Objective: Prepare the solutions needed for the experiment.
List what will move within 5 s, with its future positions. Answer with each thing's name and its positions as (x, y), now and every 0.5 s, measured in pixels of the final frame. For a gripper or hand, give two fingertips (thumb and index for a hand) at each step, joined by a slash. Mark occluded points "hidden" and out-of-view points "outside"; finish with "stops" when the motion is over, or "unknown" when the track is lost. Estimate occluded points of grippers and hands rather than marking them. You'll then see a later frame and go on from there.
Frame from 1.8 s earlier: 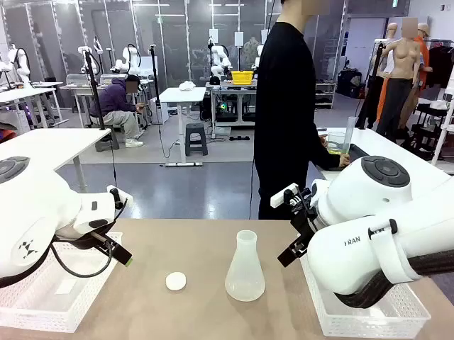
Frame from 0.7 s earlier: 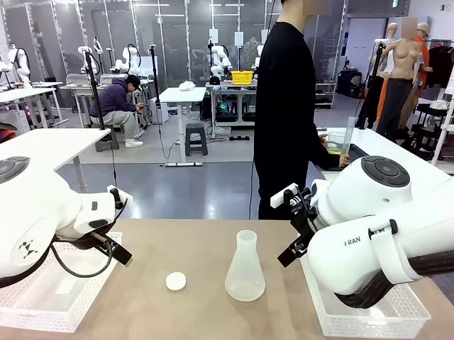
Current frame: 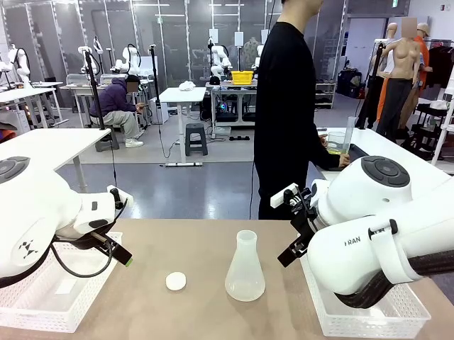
plastic graduated cylinder: (348, 140) (348, 140) (348, 140) (348, 140) (348, 140) (348, 140) (348, 140) (348, 140) (345, 139) (321, 135) (281, 140)
clear measuring beaker with handle: (336, 143) (336, 143) (336, 143) (336, 143) (336, 143) (336, 143) (336, 143) (336, 141) (339, 141) (336, 141) (307, 146)
hand on the left: (347, 154)/(350, 158) (347, 154)/(350, 158) (346, 154)/(350, 158) (346, 154)/(350, 158) outside outside outside outside (346, 147)/(348, 152) (323, 143)/(324, 149) (284, 147)/(284, 154)
hand on the right: (327, 135)/(327, 142) (327, 135)/(327, 142) (327, 135)/(327, 142) (327, 135)/(327, 142) (327, 135)/(327, 142) (327, 135)/(327, 142) (327, 135)/(327, 142) (329, 132)/(328, 138) (333, 131)/(331, 137) (333, 128)/(330, 134) (307, 131)/(306, 138)
robot's left gripper: (128, 262)/(106, 247) (128, 262)/(106, 247) (133, 257)/(109, 243) (134, 256)/(110, 242) (146, 240)/(123, 235) (148, 244)/(125, 239) (149, 217)/(130, 221) (150, 211)/(137, 222) (147, 209)/(133, 221) (146, 193)/(145, 211) (118, 182)/(131, 206)
robot's right gripper: (307, 244)/(283, 262) (307, 244)/(283, 262) (307, 234)/(282, 250) (307, 230)/(282, 246) (300, 217)/(271, 220) (300, 222)/(272, 225) (294, 212)/(269, 206) (291, 213)/(268, 203) (288, 212)/(269, 196) (279, 209)/(266, 189) (279, 205)/(278, 178)

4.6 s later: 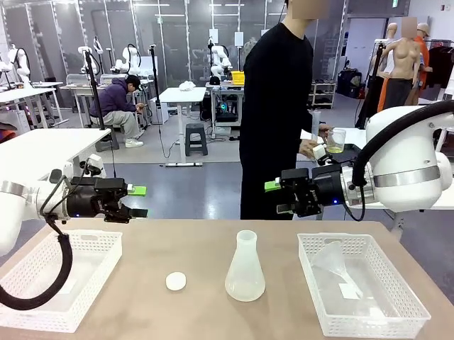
plastic graduated cylinder: (315, 135) (272, 141) (230, 148) (200, 157) (201, 169) (199, 180) (192, 186) (189, 190) (180, 190) stops
clear measuring beaker with handle: (336, 141) (300, 147) (265, 153) (239, 164) (249, 184) (252, 198) (244, 199) (243, 200) (244, 194) (243, 193) (239, 197)
hand on the left: (317, 142)/(318, 149) (276, 149)/(275, 156) (235, 155)/(233, 162) (206, 162)/(203, 169) (209, 176)/(203, 185) (207, 187)/(200, 197) (199, 193)/(194, 203) (196, 196)/(192, 207) (188, 197)/(183, 207) stops
hand on the right: (333, 127)/(330, 134) (301, 132)/(300, 139) (269, 137)/(270, 144) (246, 146)/(250, 152) (257, 164)/(261, 171) (260, 175)/(265, 183) (252, 177)/(257, 184) (250, 178)/(255, 185) (248, 172)/(251, 179) (246, 170)/(248, 177) (243, 174)/(246, 181)
robot's left gripper: (146, 193)/(148, 212) (110, 179)/(125, 204) (110, 187)/(122, 215) stops
robot's right gripper: (277, 209)/(266, 187) (281, 204)/(282, 176) (285, 202)/(291, 172) (285, 203)/(291, 173) (291, 211)/(281, 193) (311, 214)/(293, 209) (316, 217)/(300, 215) (327, 212)/(325, 224) (329, 211)/(328, 224) (322, 212)/(338, 229) (322, 213)/(338, 230)

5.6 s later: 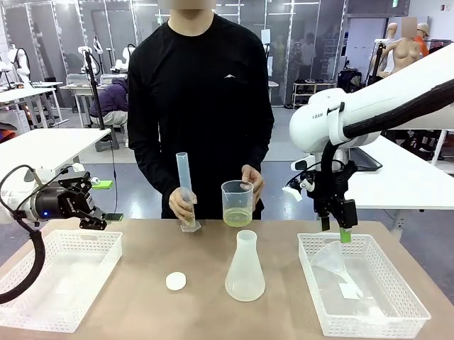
translucent plastic funnel: (334, 265) (334, 265) (334, 265) (334, 265) (335, 266) (337, 268) (336, 260) (333, 227) (338, 191) (336, 190) (329, 188)
plastic graduated cylinder: (186, 192) (189, 192) (192, 192) (195, 192) stops
hand on the left: (196, 200)/(192, 208) (198, 200)/(194, 208) (202, 199)/(197, 208) (204, 199)/(199, 207) stops
robot's right gripper: (326, 232)/(345, 242) (327, 239)/(346, 248) (326, 246)/(346, 253) (330, 253)/(351, 258) (335, 255)/(347, 258) (343, 259)/(343, 259) (341, 252)/(342, 253) (338, 219)/(339, 220) (343, 186)/(343, 187) stops

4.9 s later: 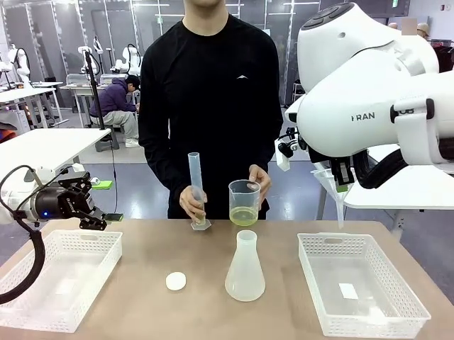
translucent plastic funnel: (334, 189) (308, 181) (253, 175) (231, 171) (240, 178) (241, 180) (240, 185) (240, 195) (241, 205) (242, 214) (243, 224)
robot's right gripper: (341, 188)/(341, 189) (314, 181)/(315, 182) (259, 172)/(259, 174) (240, 173)/(241, 174) (249, 181)/(250, 182) (250, 181)/(251, 182) (248, 186)/(248, 187) (249, 196)/(250, 198) (252, 207)/(253, 208) (251, 215)/(251, 217) (250, 226)/(251, 227)

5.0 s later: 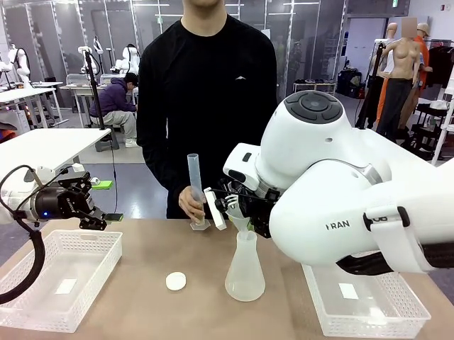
clear measuring beaker with handle: (242, 203) (242, 203) hidden hidden hidden hidden (244, 203) (252, 201) (263, 193) (272, 188) (273, 190)
hand on the left: (205, 200)/(201, 208) (205, 200)/(201, 208) (205, 200)/(201, 208) (205, 200)/(201, 207) (206, 199)/(201, 207) (205, 199)/(201, 207) (204, 200)/(199, 208) (202, 202)/(196, 207) (196, 193)/(192, 202) (193, 186)/(190, 199) (196, 185)/(192, 198)
hand on the right: outside outside outside outside outside outside outside (258, 178)/(264, 185) (267, 168)/(275, 175) (273, 162)/(282, 167) (274, 165)/(280, 168)
robot's right gripper: (250, 226)/(251, 227) (252, 231)/(252, 232) (249, 226)/(255, 243) (246, 218)/(257, 251) (246, 217)/(258, 251) (246, 217)/(258, 251) (238, 196)/(252, 233) (287, 180)/(284, 218) (330, 170)/(309, 197) (325, 173)/(306, 200) (350, 192)/(327, 194)

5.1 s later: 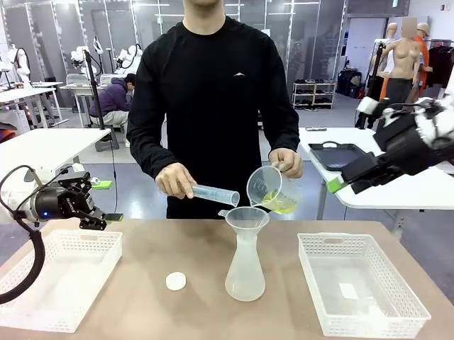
plastic graduated cylinder: (204, 192) (204, 193) (204, 191) (204, 190) (205, 189) (206, 188) (206, 187) (206, 188) (207, 189) (197, 184) (187, 185)
clear measuring beaker with handle: (274, 190) (275, 192) (276, 192) (276, 192) (276, 191) (276, 188) (275, 188) (275, 189) (275, 186) (271, 192) (258, 204)
hand on the left: (196, 184)/(192, 198) (195, 183)/(191, 198) (195, 180)/(191, 196) (196, 178)/(191, 194) (197, 176)/(192, 193) (197, 175)/(192, 192) (198, 174)/(193, 191) (199, 175)/(193, 191) (199, 178)/(193, 195) (192, 180)/(193, 195) (194, 189)/(187, 198)
hand on the right: (274, 165)/(280, 169) (270, 169)/(277, 171) (267, 169)/(275, 171) (264, 170)/(273, 171) (261, 170)/(270, 170) (258, 169)/(267, 169) (253, 170)/(260, 169) (251, 171)/(258, 169) (264, 161)/(272, 163) (273, 168)/(281, 173) (260, 177)/(267, 187)
robot's right gripper: (352, 191)/(330, 186) (348, 192)/(338, 168) (345, 222)/(340, 195) (339, 227)/(339, 196) stops

